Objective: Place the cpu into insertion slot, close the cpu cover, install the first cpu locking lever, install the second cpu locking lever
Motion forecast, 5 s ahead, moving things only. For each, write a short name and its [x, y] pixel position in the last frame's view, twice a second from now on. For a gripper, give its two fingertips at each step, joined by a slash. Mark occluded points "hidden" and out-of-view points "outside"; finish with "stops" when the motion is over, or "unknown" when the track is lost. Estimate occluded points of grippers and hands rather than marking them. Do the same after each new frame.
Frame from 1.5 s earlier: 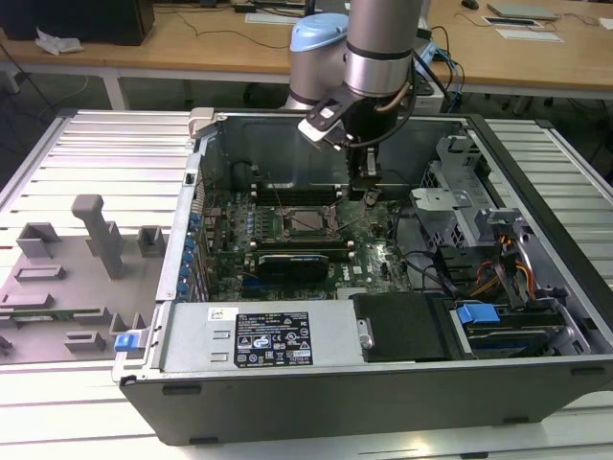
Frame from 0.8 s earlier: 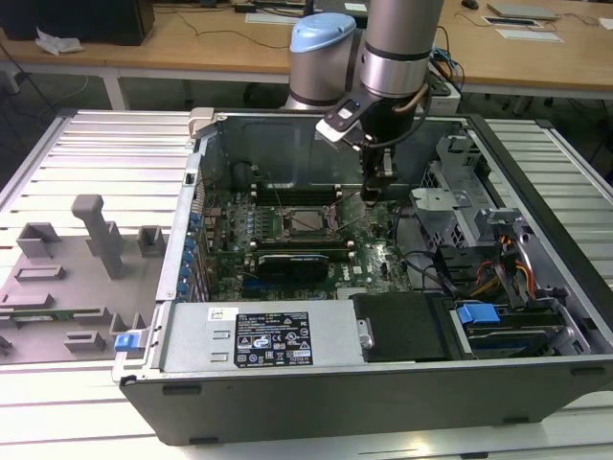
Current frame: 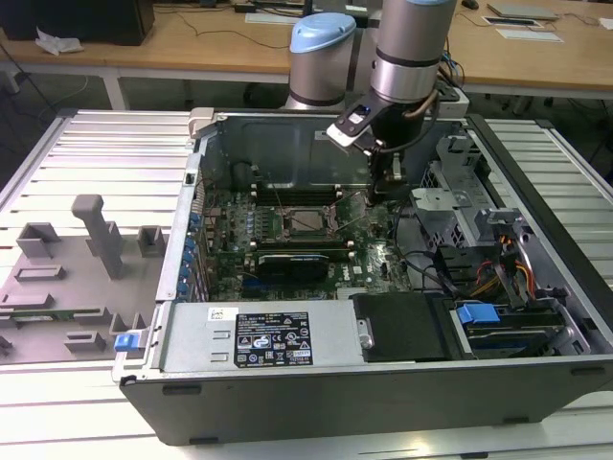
metal cpu socket cover: [349, 210] [347, 209] [345, 208] [344, 207] [340, 206] [336, 206] [331, 206] [322, 212] [314, 217] [308, 221] [308, 221]
gripper: [375, 201]/[375, 201] [375, 203]/[375, 203] [369, 203]/[369, 203] [366, 203]/[366, 203] [364, 203]/[364, 203] [357, 203]/[357, 203] [348, 203]/[348, 203] [340, 203]/[340, 202] [334, 203]/[334, 202] [324, 203]/[324, 202] [320, 205]/[320, 204]

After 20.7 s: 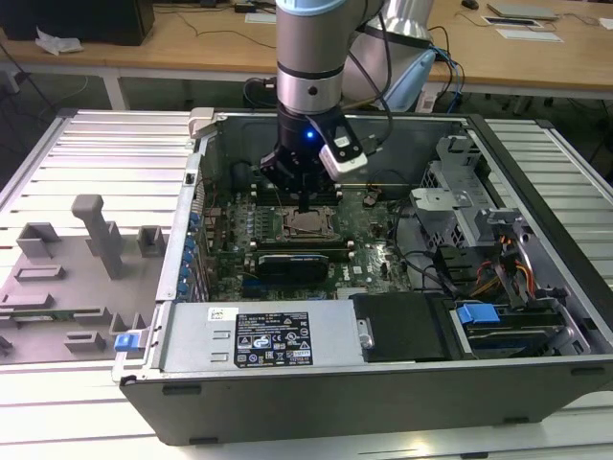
gripper: [303, 209]/[303, 209] [296, 209]/[295, 209] [291, 209]/[290, 209] [291, 205]/[291, 205] [290, 204]/[290, 204] [285, 204]/[284, 204] [278, 203]/[278, 203] [272, 201]/[271, 201] [267, 197]/[266, 197] [265, 190]/[264, 190] [264, 183]/[264, 183]

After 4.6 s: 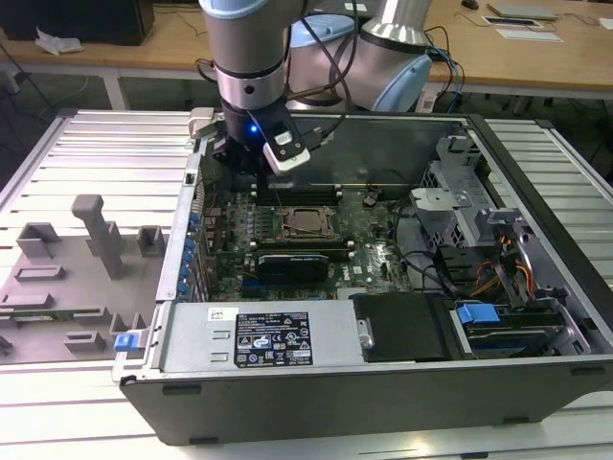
thin metal cpu locking lever: [276, 192] [276, 192] [283, 194] [302, 198] stops
gripper: [265, 188]/[264, 188] [264, 182]/[264, 182] [269, 182]/[269, 182] [286, 183]/[286, 183] [289, 183]/[288, 183] [294, 186]/[294, 186] [302, 185]/[302, 185] [305, 187]/[304, 187] [306, 191]/[305, 191] stops

